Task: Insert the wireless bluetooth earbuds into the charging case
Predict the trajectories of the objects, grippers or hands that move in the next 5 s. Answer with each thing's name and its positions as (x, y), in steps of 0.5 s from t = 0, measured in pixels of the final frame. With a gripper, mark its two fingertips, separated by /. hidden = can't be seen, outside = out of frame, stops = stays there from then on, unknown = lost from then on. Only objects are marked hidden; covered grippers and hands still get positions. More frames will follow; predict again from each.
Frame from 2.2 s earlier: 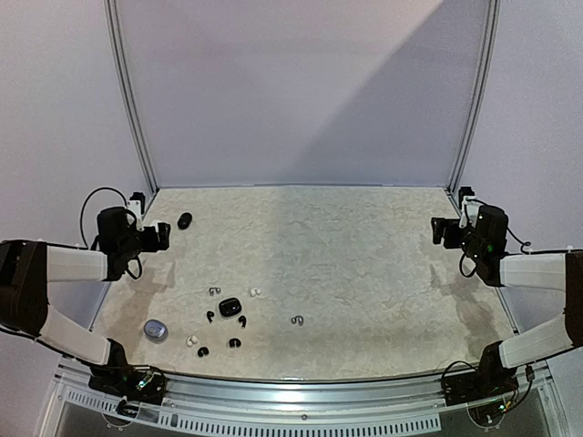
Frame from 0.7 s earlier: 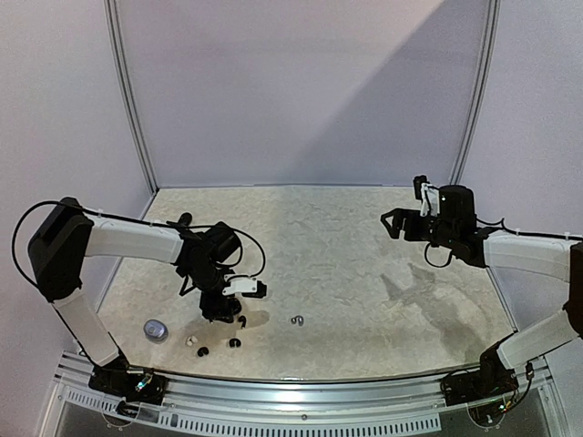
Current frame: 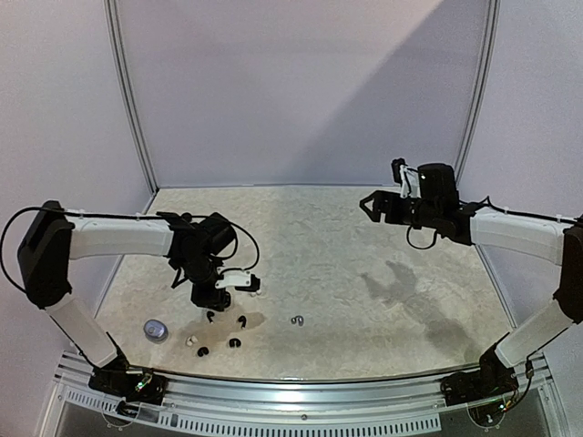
glossy black charging case: (220, 300) hidden hidden hidden hidden hidden (206, 216) (203, 225) (202, 229) (200, 231) (199, 234)
robot's left gripper: (222, 293)/(222, 309) (168, 223)/(169, 247) (192, 225)/(194, 248) (201, 231)/(204, 254) (202, 230)/(205, 253) (181, 239)/(195, 285) (187, 244)/(194, 274) (194, 233)/(199, 257) (197, 234)/(199, 250) (198, 236)/(199, 245) (195, 240)/(197, 250)
robot's right gripper: (360, 204)/(385, 207) (275, 183)/(293, 184) (203, 238)/(217, 236) (198, 239)/(206, 239) (200, 244)/(204, 244) (214, 248)/(216, 245) (210, 220)/(210, 212) (206, 232)/(205, 223) (206, 234)/(204, 225) (204, 237)/(202, 228) (204, 243)/(200, 221)

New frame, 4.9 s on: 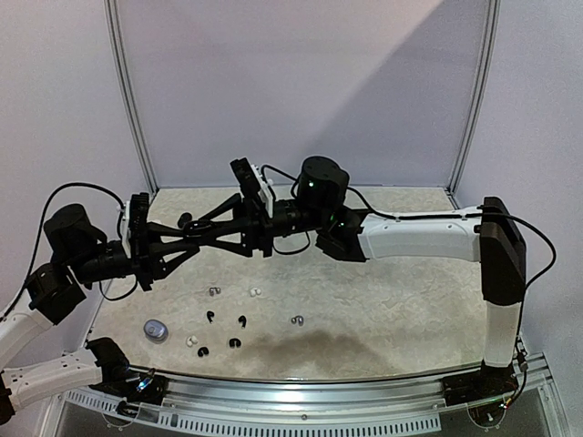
glossy black charging case: (199, 232) (199, 241) (202, 252) (203, 262) (196, 254) (196, 253) (198, 256) (200, 259) (202, 264) (201, 263) (188, 253)
robot's left gripper: (196, 237)/(198, 246) (195, 245)/(197, 255) (195, 257)/(197, 268) (198, 267)/(200, 274) (193, 260)/(195, 267) (192, 255)/(197, 274) (195, 260)/(197, 268) (196, 261)/(198, 270) (197, 270)/(199, 280) (198, 272)/(200, 279) (187, 258)/(190, 263)
robot's right gripper: (204, 240)/(201, 224) (201, 243)/(200, 226) (196, 234)/(197, 219) (187, 223)/(190, 208) (201, 259)/(200, 247) (202, 259)/(201, 253) (203, 262)/(202, 255) (201, 262)/(200, 250) (197, 251)/(198, 241) (196, 252)/(198, 241) (196, 224)/(203, 216)

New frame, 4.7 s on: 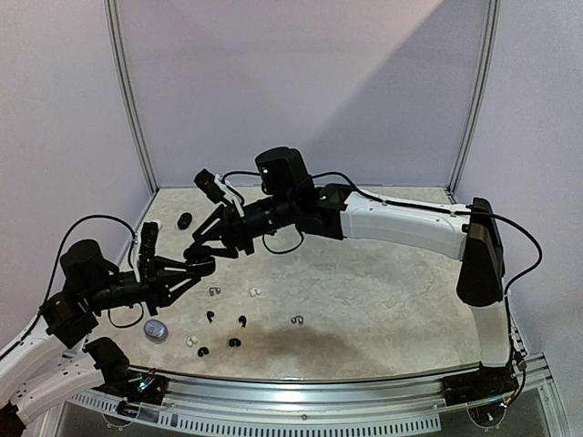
glossy black charging case: (200, 262) (179, 246) (159, 232) (158, 232) (157, 231) (157, 231) (158, 232) (159, 232) (159, 232) (162, 235) (171, 235)
black stemmed earbud: (242, 321) (242, 321) (242, 321) (242, 321) hidden hidden hidden (277, 340) (277, 339) hidden hidden
robot's left gripper: (197, 269)/(199, 275) (173, 248)/(177, 252) (159, 243)/(164, 246) (157, 241)/(162, 245) (156, 241)/(162, 245) (156, 241)/(161, 245) (157, 242)/(162, 246) (158, 243)/(163, 247) (157, 243)/(163, 247) (158, 243)/(163, 248) (166, 244)/(171, 252)
robot's right gripper: (194, 249)/(196, 238) (223, 215)/(236, 212) (234, 289)/(253, 282) (239, 315)/(253, 307) (239, 321)/(247, 316) (248, 328)/(253, 323) (269, 343)/(276, 333) (265, 345)/(279, 333) (270, 338)/(278, 333) (267, 329)/(271, 326) (216, 203)/(220, 198)

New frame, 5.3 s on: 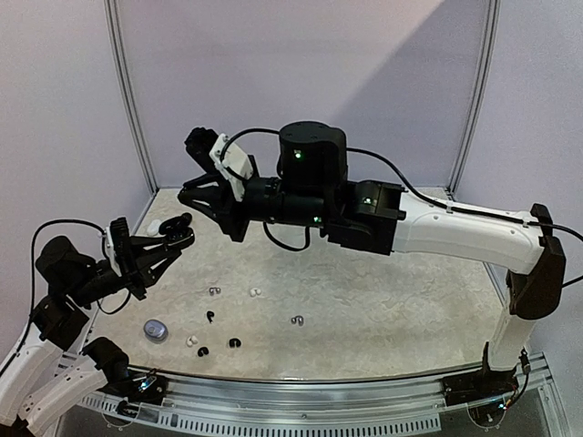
robot's right gripper: (180, 198)/(184, 191) (175, 222)/(177, 214) (175, 227)/(178, 219) (179, 221)/(181, 214) stops

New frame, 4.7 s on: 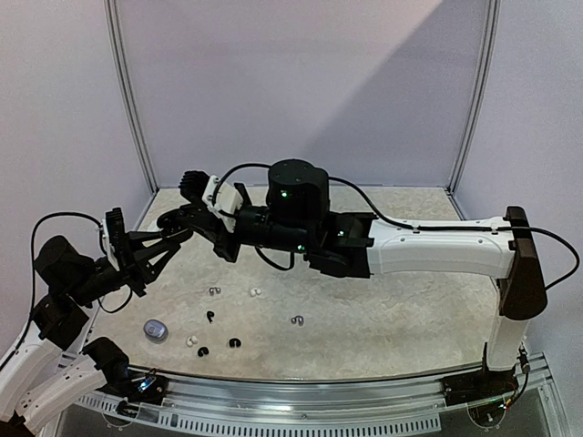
glossy black charging case: (175, 228) (175, 228) (175, 228) (175, 228) (175, 228) (175, 228) (178, 232) (181, 235) (188, 246) stops
robot's left gripper: (174, 234)/(178, 243) (174, 234)/(178, 242) (174, 234)/(178, 243) (174, 234)/(178, 242) (174, 234)/(178, 242) (174, 234)/(178, 242) (175, 236)/(179, 244) (178, 241)/(182, 250) (186, 253)/(189, 263) stops
robot's right gripper: (180, 218)/(183, 210) (180, 217)/(183, 210) (179, 219)/(183, 210) (179, 220)/(183, 209) (178, 220)/(183, 208) (176, 220)/(181, 208) (179, 222)/(182, 214) (184, 222)/(187, 214) (186, 238)/(189, 230) (187, 234)/(190, 226) (189, 232)/(192, 224)

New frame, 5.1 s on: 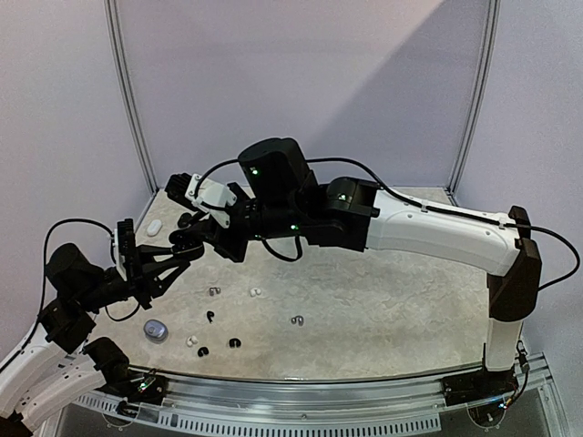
robot's right gripper: (189, 232)/(192, 224) (187, 236)/(190, 228) (186, 237)/(189, 228) (186, 237)/(188, 229) (185, 246)/(187, 237) (184, 241)/(186, 232) (183, 239)/(186, 231) (185, 236)/(187, 228) (186, 222)/(189, 215) (305, 221)/(311, 219) (352, 317)/(358, 314)

